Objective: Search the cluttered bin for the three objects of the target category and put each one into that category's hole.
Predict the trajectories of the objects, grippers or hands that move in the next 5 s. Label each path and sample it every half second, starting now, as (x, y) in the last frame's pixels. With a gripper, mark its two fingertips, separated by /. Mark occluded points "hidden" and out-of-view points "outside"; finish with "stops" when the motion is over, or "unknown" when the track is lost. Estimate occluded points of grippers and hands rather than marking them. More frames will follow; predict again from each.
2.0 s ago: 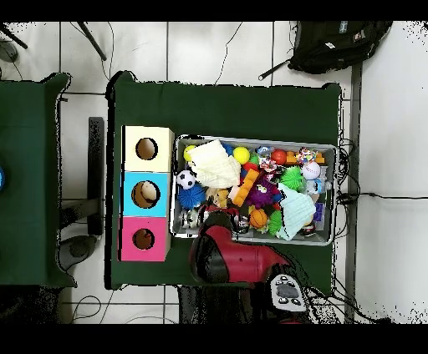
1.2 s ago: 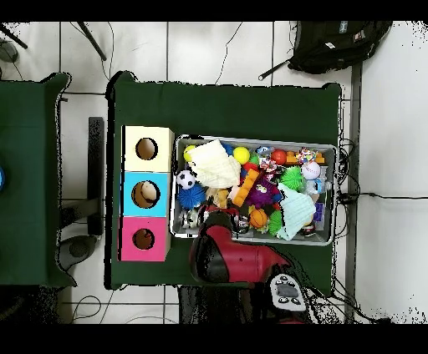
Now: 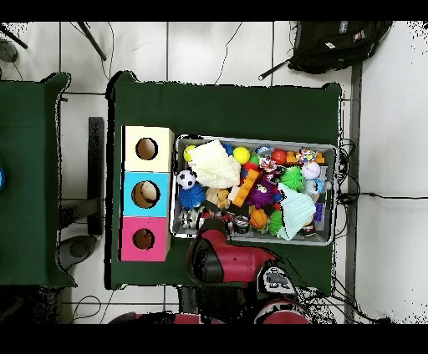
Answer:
yellow plush bear: (223, 200) (223, 200) (223, 200) (224, 200) (225, 200) (225, 200) (225, 200) (223, 199) (222, 198) (213, 195) (201, 193)
gripper: (212, 207)/(224, 208) (213, 207)/(225, 208) (214, 203)/(227, 204) (217, 203)/(229, 205) (219, 205)/(231, 206) (220, 205)/(232, 207) (221, 203)/(233, 205) (225, 203)/(228, 204) (224, 201)/(227, 201) (215, 199)/(218, 199) (203, 195)/(206, 195)

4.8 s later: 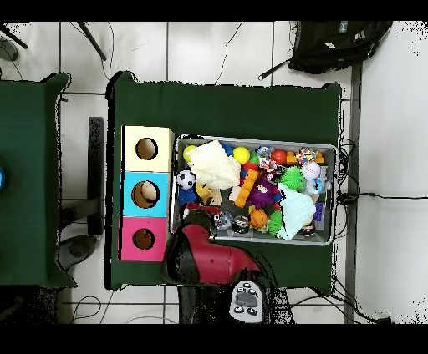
yellow plush bear: (203, 192) (195, 194) (186, 203) (164, 217) (143, 232) (139, 241) (147, 243) (151, 240) (146, 240) (142, 240) (139, 238)
gripper: (207, 196)/(210, 196) (199, 196)/(203, 196) (191, 206)/(194, 206) (176, 216)/(179, 217) (149, 231)/(153, 231) (139, 245)/(143, 245) (153, 247)/(156, 247) (158, 242)/(162, 243) (150, 243)/(154, 244) (148, 242)/(151, 243) (144, 241)/(147, 242)

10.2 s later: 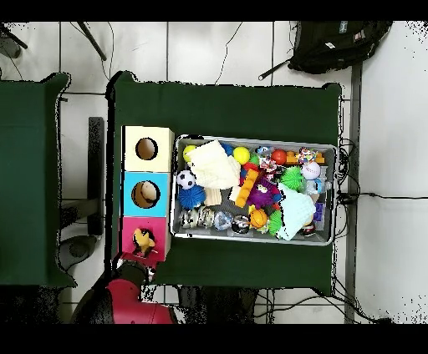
gripper: (148, 244)/(150, 245) (147, 244)/(150, 245) (143, 244)/(155, 247) (143, 248)/(157, 251) (144, 254)/(157, 257) (143, 263)/(143, 263) (139, 262)/(139, 262) (144, 259)/(144, 259) stops

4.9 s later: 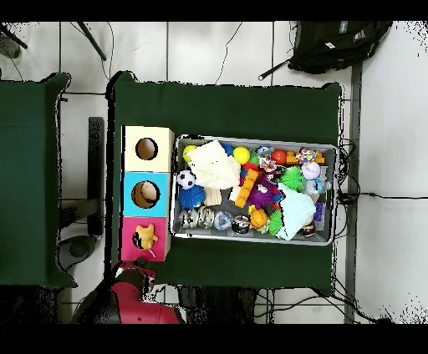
gripper: (146, 259)/(146, 259) (145, 259)/(145, 259) (142, 257)/(142, 257) (140, 246)/(140, 246) (136, 237)/(136, 237) (132, 233)/(132, 233) (129, 228)/(129, 228) (144, 222)/(144, 222) (161, 216)/(161, 216) (159, 220)/(159, 220) (150, 226)/(150, 226)

